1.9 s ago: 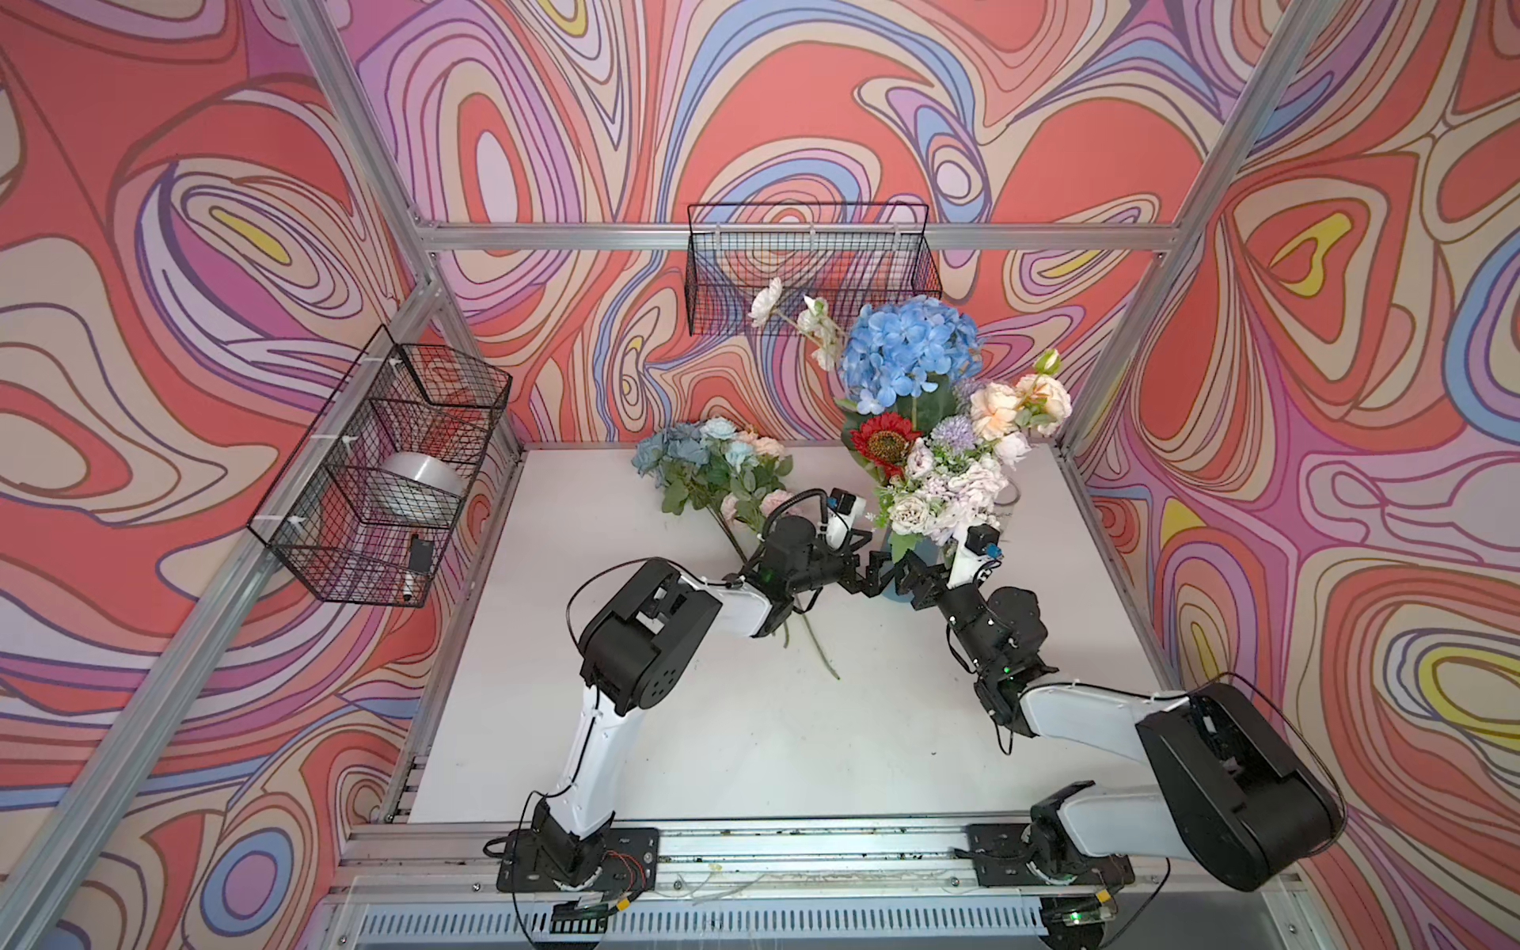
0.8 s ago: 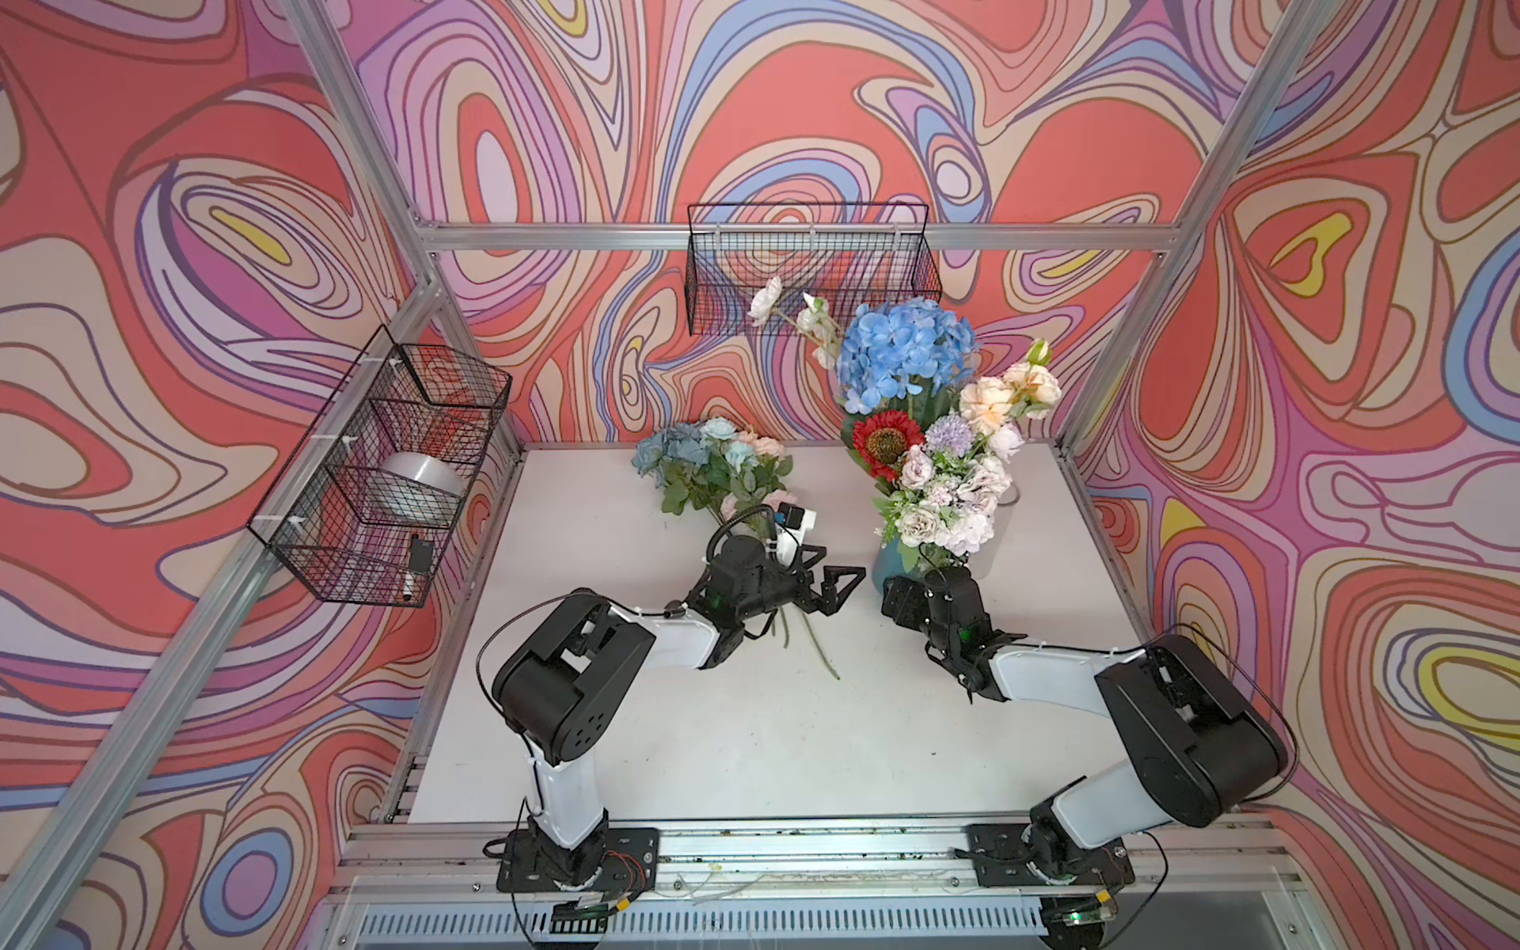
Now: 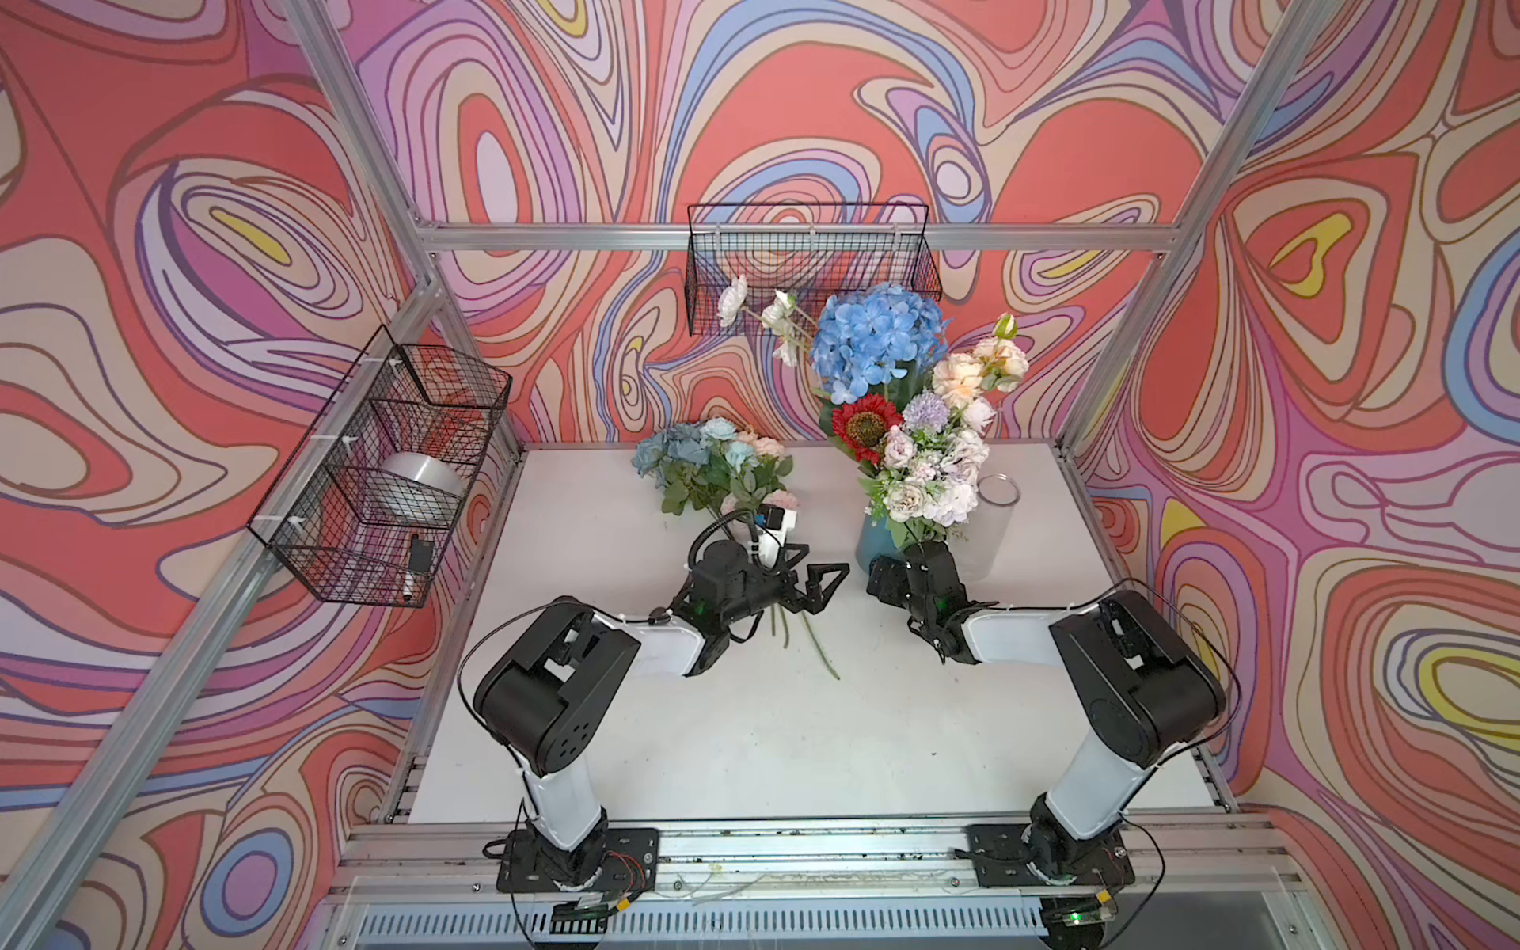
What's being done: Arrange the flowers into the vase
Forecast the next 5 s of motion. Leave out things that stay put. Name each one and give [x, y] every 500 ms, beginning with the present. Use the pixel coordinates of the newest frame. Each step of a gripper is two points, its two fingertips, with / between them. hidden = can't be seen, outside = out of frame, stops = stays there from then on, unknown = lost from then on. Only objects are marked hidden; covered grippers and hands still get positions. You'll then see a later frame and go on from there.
clear glass vase: [986, 525] [986, 525] [986, 525] [985, 525] [982, 525] [983, 523] [993, 536] [980, 563] [844, 608] [735, 639] [724, 642]
robot's left gripper: [811, 549]/[849, 569] [775, 544]/[814, 556] [734, 538]/[776, 542] [726, 540]/[769, 542] [724, 539]/[767, 541] [691, 541]/[730, 533] [686, 543]/[725, 534] [678, 548]/[717, 536] [625, 555]/[663, 530] [605, 569]/[644, 539] [600, 573]/[640, 544]
robot's right gripper: [874, 563]/[914, 575] [874, 543]/[914, 553] [900, 579]/[947, 590] [970, 552]/[1023, 566] [978, 501]/[1030, 514] [973, 489]/[1023, 499] [986, 498]/[1026, 504] [981, 521]/[1024, 525] [818, 604]/[853, 579] [704, 623]/[732, 590] [694, 631]/[720, 598]

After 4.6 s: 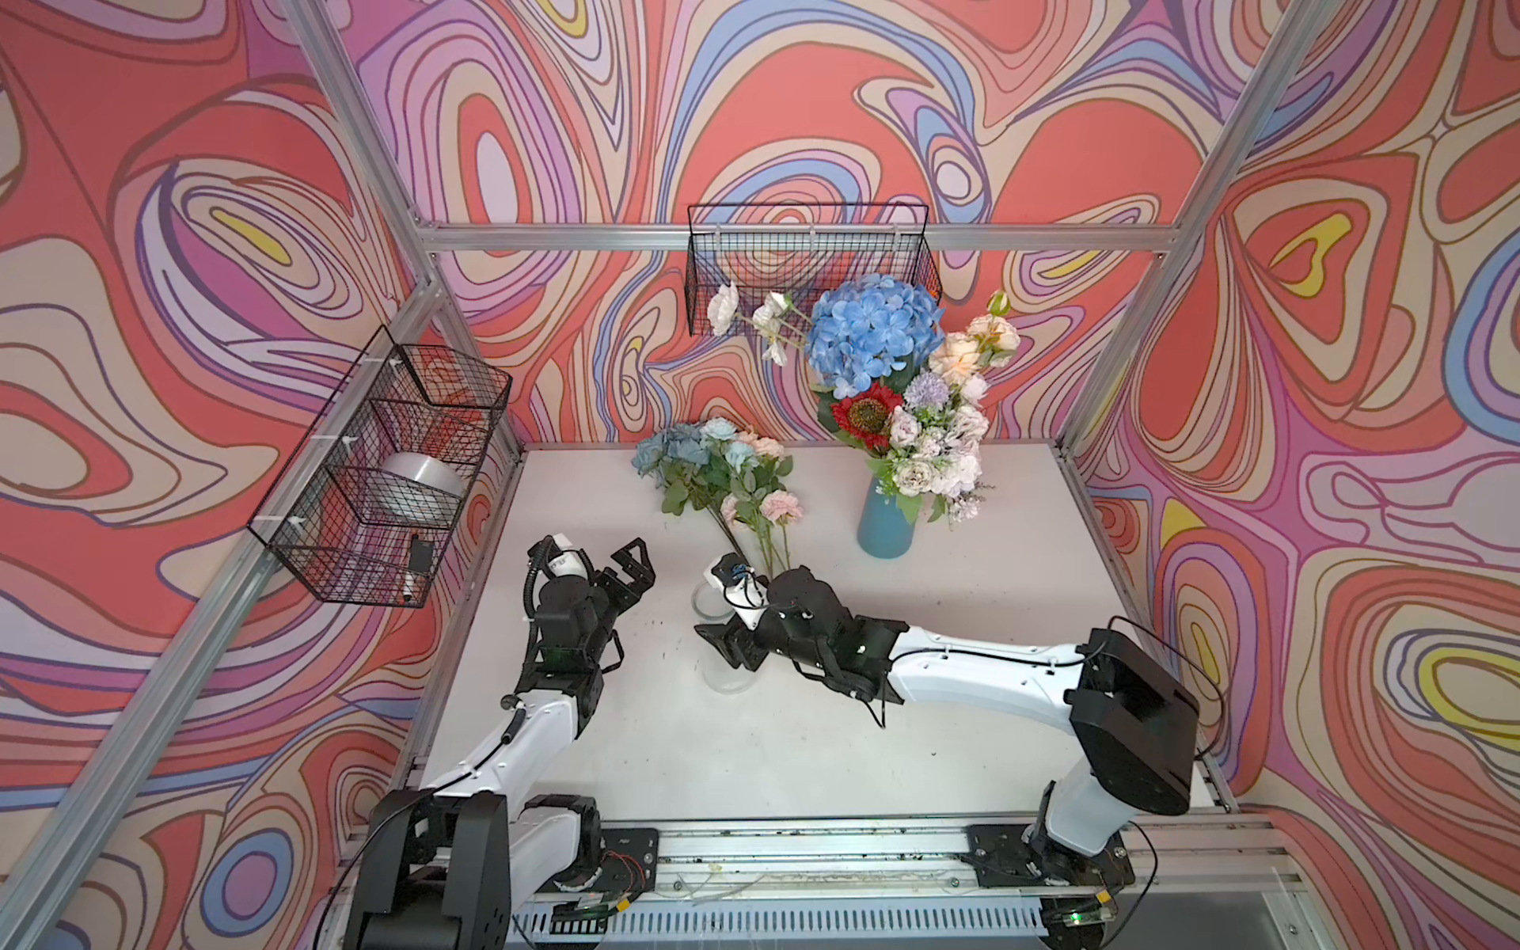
pink flower stem: [784, 565] [784, 565] [784, 565] [784, 565] [784, 565] [786, 565] [800, 565] [810, 587] [818, 618] [829, 625] [830, 628]
light blue flower stem: [741, 503] [741, 503] [741, 503] [741, 503] [741, 503] [741, 504] [745, 510] [752, 525] [759, 533] stops
robot's left gripper: [602, 571]/[641, 541] [601, 573]/[641, 544] [613, 567]/[651, 541] [635, 553]/[676, 533] stops
robot's right gripper: [698, 626]/[725, 592] [693, 633]/[720, 598] [687, 616]/[725, 567] [783, 544]/[807, 539] [766, 547]/[781, 546] [782, 552]/[793, 551] [796, 554]/[798, 554] [820, 589]/[822, 588] [815, 611]/[837, 603] [820, 634]/[839, 625] [829, 634]/[852, 624]

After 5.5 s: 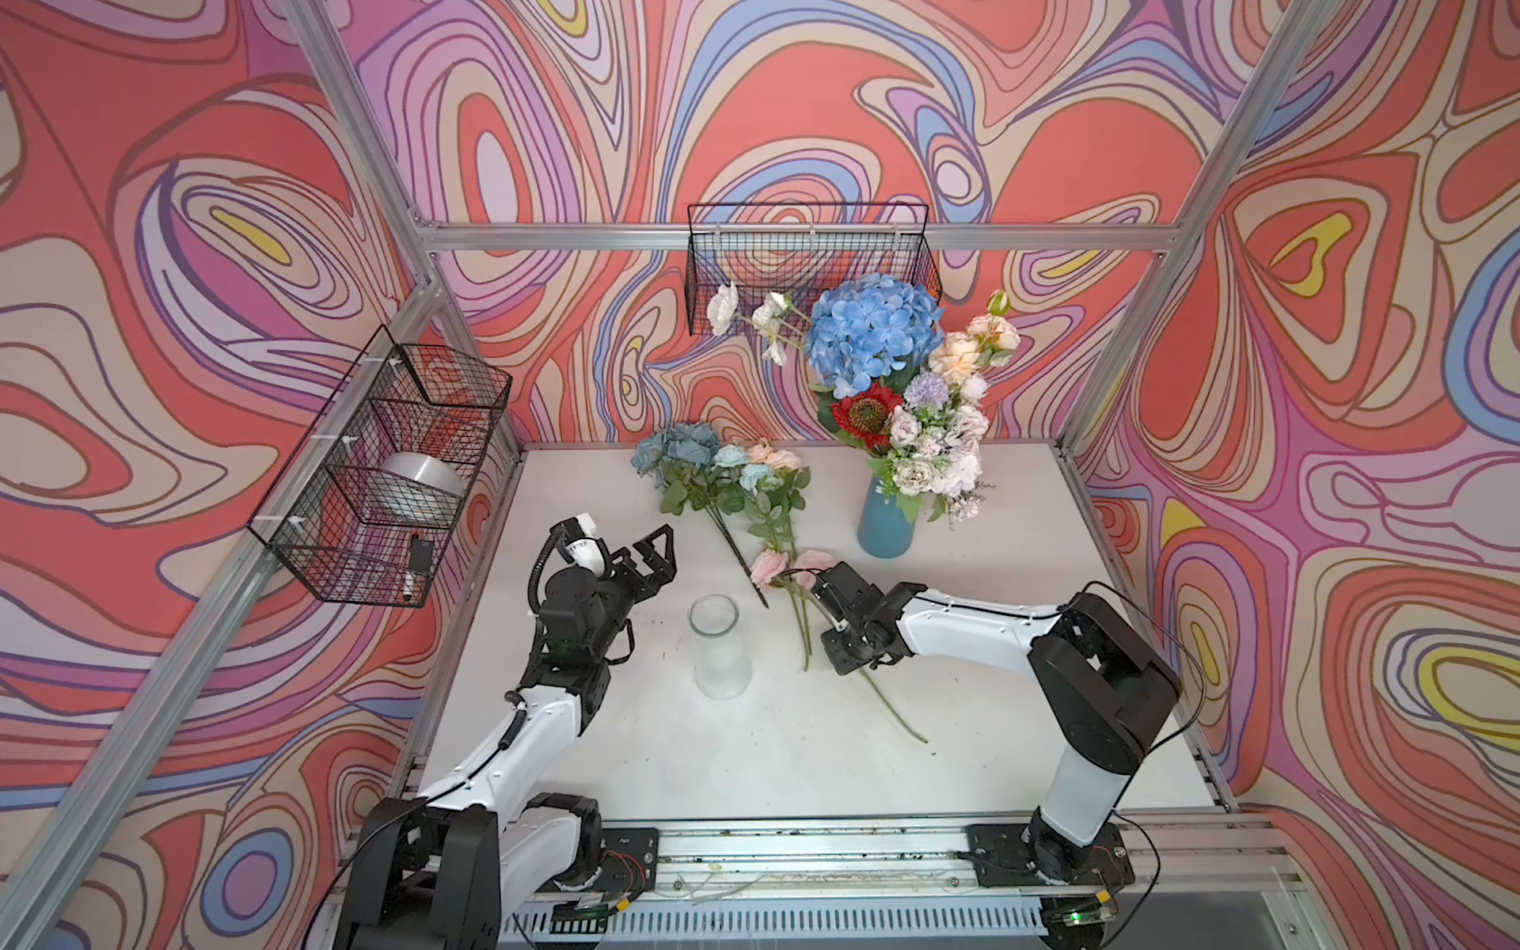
pink flower stem: [834, 629] [805, 584] [789, 559] [773, 534] [734, 484] [702, 437] [673, 420] [659, 479] [668, 529] [673, 547] [683, 561]
light blue flower stem: [762, 534] [762, 525] [762, 525] [762, 525] [753, 525] [723, 538] [720, 544] stops
robot's left gripper: [629, 549]/[669, 528] [628, 547]/[668, 527] [627, 546]/[668, 526] [628, 548]/[668, 527] [627, 547]/[667, 526] [625, 549]/[664, 527] [604, 571]/[645, 545] [607, 579]/[648, 555] [629, 591]/[669, 582] [667, 574]/[705, 573] [670, 564]/[709, 568]
robot's right gripper: [845, 649]/[847, 648] [817, 604]/[819, 603] [803, 593]/[805, 592] [791, 568]/[793, 567] [757, 534]/[758, 532] [727, 502]/[728, 500] [676, 482]/[677, 481] [674, 548]/[675, 546] [687, 573]/[688, 571] [698, 591]/[708, 576] [751, 558]/[768, 547]

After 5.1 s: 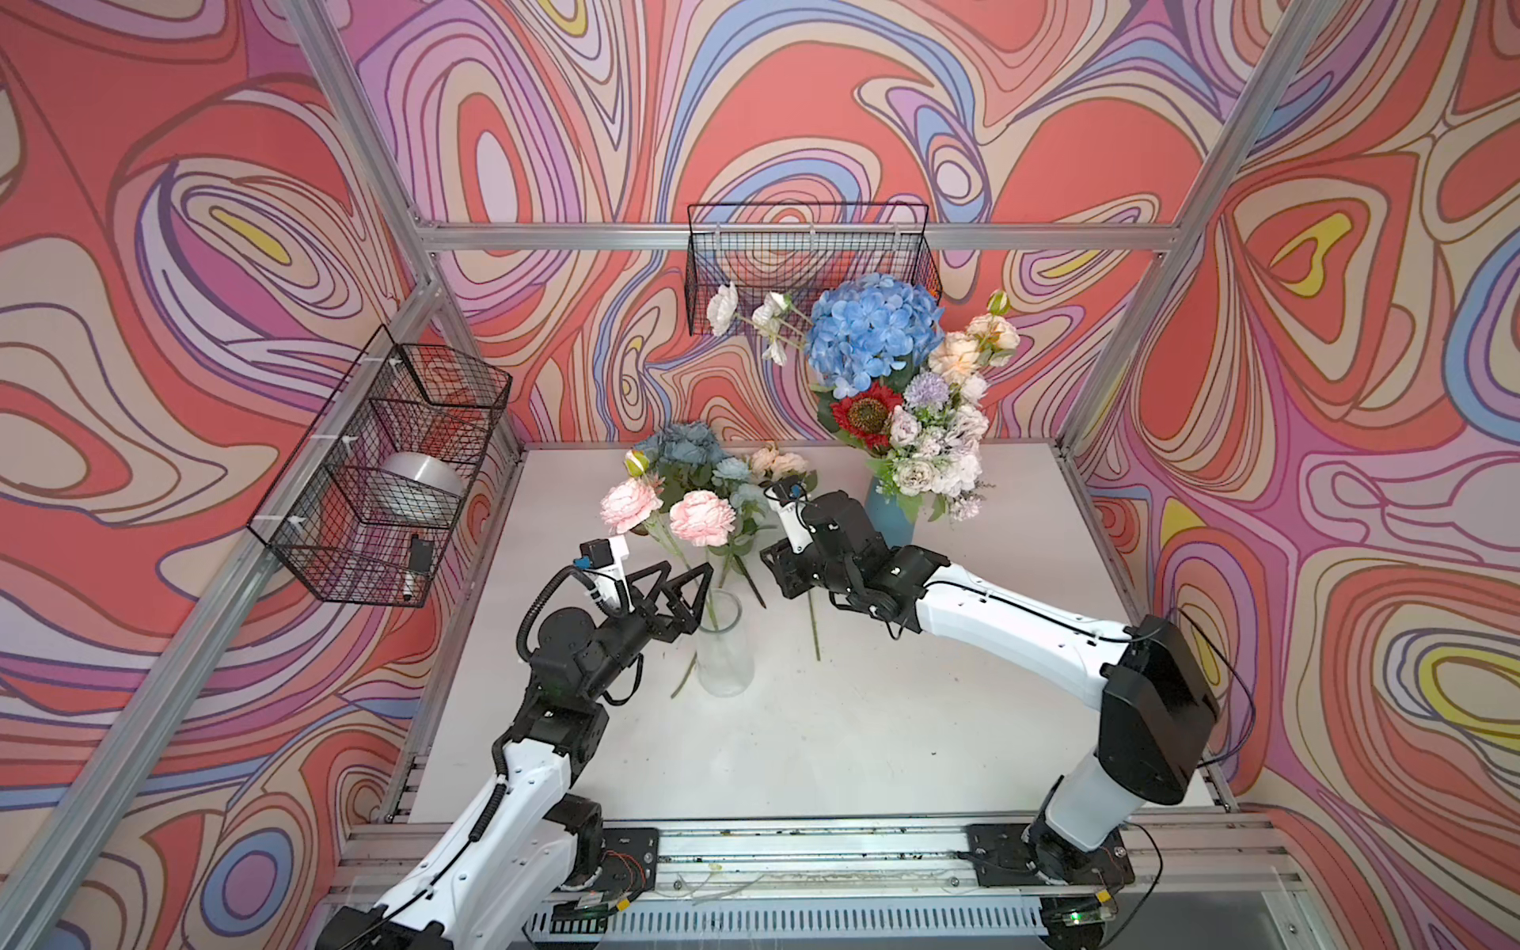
peach flower stem: [789, 530] [789, 530] [785, 526] [784, 525] [784, 525] [786, 525] [792, 525] [782, 522] [737, 511] [695, 471] [678, 419]
robot's left gripper: [670, 565]/[709, 568] [666, 563]/[708, 567] [665, 564]/[708, 567] [664, 561]/[707, 565] [662, 561]/[705, 564] [661, 560]/[705, 563] [649, 562]/[695, 561] [635, 563]/[680, 554] stops
robot's right gripper: [762, 555]/[780, 546] [788, 568]/[807, 562] [798, 548]/[815, 545] [793, 547]/[809, 545] [792, 549]/[800, 548] [790, 546]/[798, 545] [800, 553]/[803, 552] [795, 549]/[797, 548] [768, 549]/[770, 548] [732, 533]/[734, 531] [738, 491]/[740, 488]

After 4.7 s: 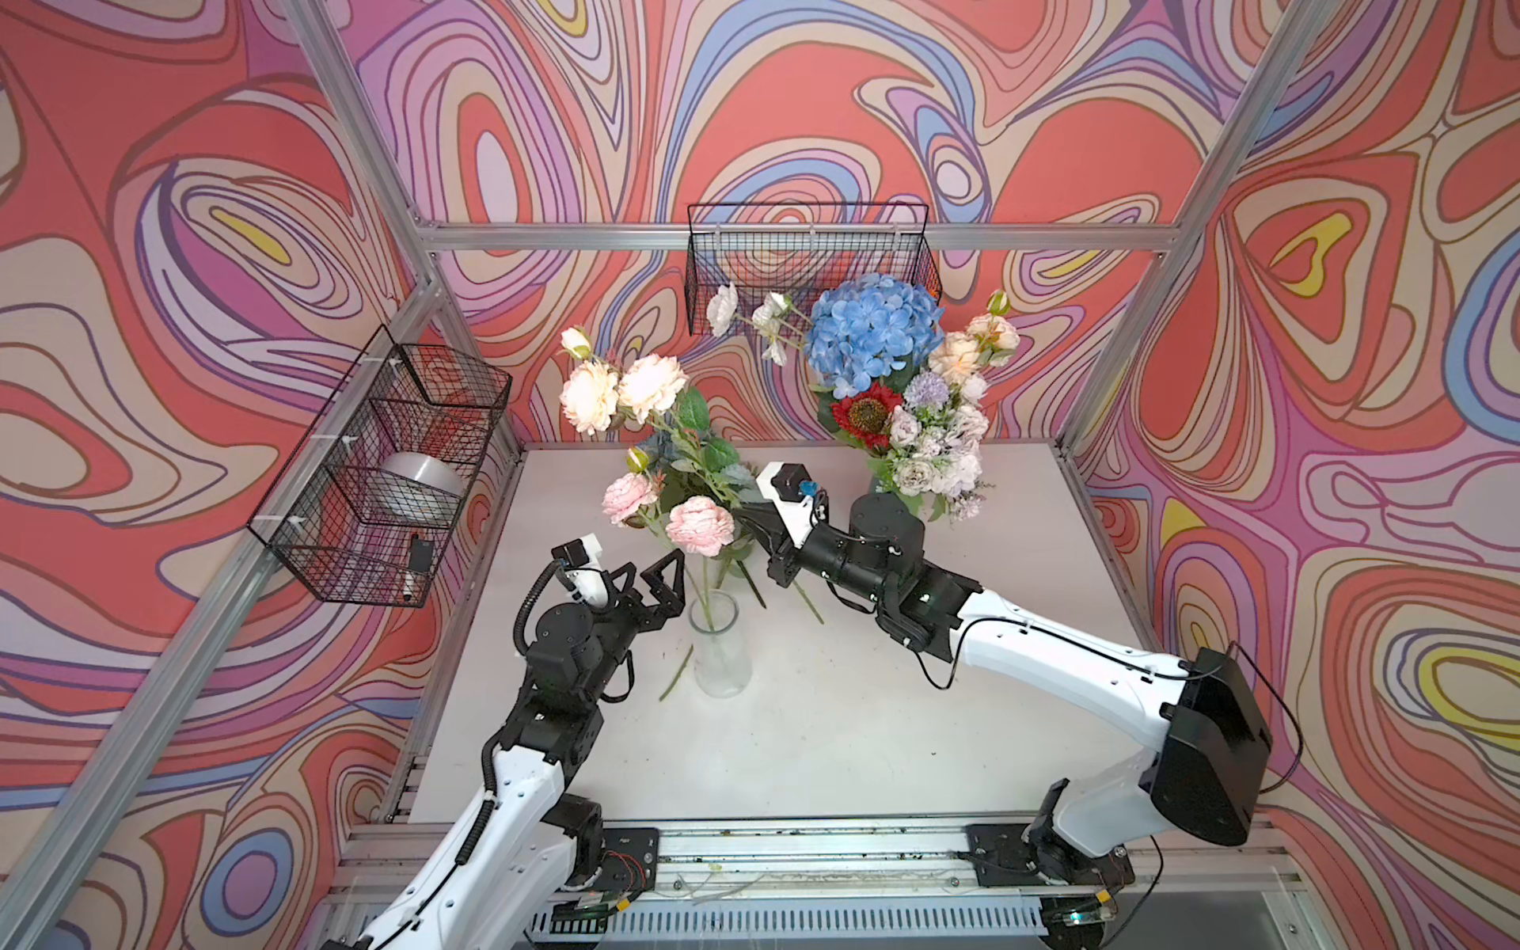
clear glass vase: [720, 646] [720, 646] [720, 646] [720, 646] [720, 646] [720, 646] [720, 646] [722, 647] [736, 650] [748, 645] [751, 644]
pink flower stem: [684, 563] [684, 563] [682, 563] [680, 563] [679, 563] [679, 563] [680, 563] [686, 564] [701, 566] [724, 557] [730, 555]
peach flower stem: [679, 449] [677, 392] [665, 432] [662, 438] [660, 438] [659, 432] [658, 438] [649, 491] [658, 524] [682, 520] [691, 519]
robot's left gripper: [633, 565]/[679, 552] [637, 565]/[682, 554] [635, 566]/[681, 556] [635, 568]/[681, 558] [634, 570]/[680, 559] [634, 570]/[679, 560] [633, 573]/[679, 562] [645, 584]/[689, 579] [655, 566]/[698, 569] [672, 568]/[715, 573] [687, 575]/[729, 582]
robot's right gripper: [734, 510]/[736, 508] [734, 491]/[736, 488] [695, 519]/[695, 516] [686, 530]/[687, 527] [683, 521]/[684, 518] [682, 518]/[683, 514] [676, 511]/[678, 508] [683, 558]/[684, 555] [698, 583]/[700, 580] [722, 604]/[734, 584] [754, 625]/[789, 579]

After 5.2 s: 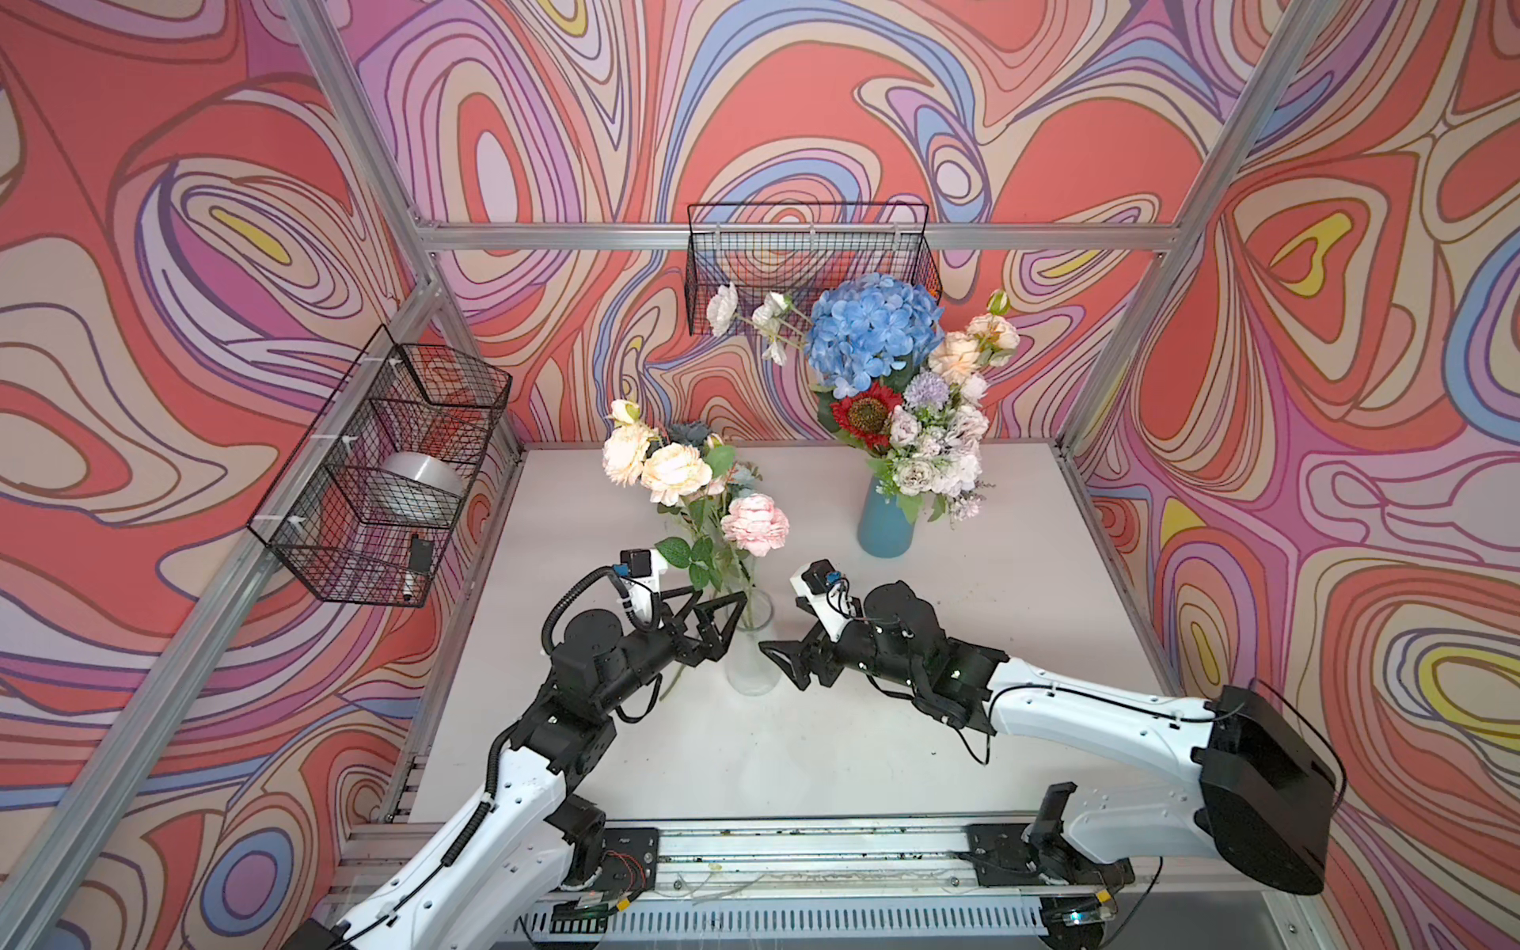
clear glass vase: [751, 644] [751, 639] [762, 615] stops
pink flower stem: [727, 556] [724, 551] [736, 531] stops
light blue flower stem: [713, 556] [713, 556] [713, 556] [712, 556] [711, 556] [710, 556] [706, 561] [702, 566] [682, 556] [629, 494] [633, 452]
robot's left gripper: [702, 589]/[744, 597] [728, 600]/[770, 607] [745, 581]/[788, 591] [701, 607]/[751, 620] [668, 643]/[725, 646] [686, 599]/[723, 601] [709, 599]/[734, 601] [719, 603]/[722, 603] [689, 596]/[692, 596] [634, 547]/[636, 546] [661, 531]/[663, 531]
robot's right gripper: [761, 646]/[796, 605] [754, 659]/[789, 626] [766, 642]/[808, 614] [792, 618]/[840, 594] [828, 595]/[878, 582] [838, 575]/[890, 566] [845, 554]/[900, 548] [855, 542]/[912, 538] [855, 537]/[912, 535] [846, 525]/[900, 521] [815, 499]/[858, 484]

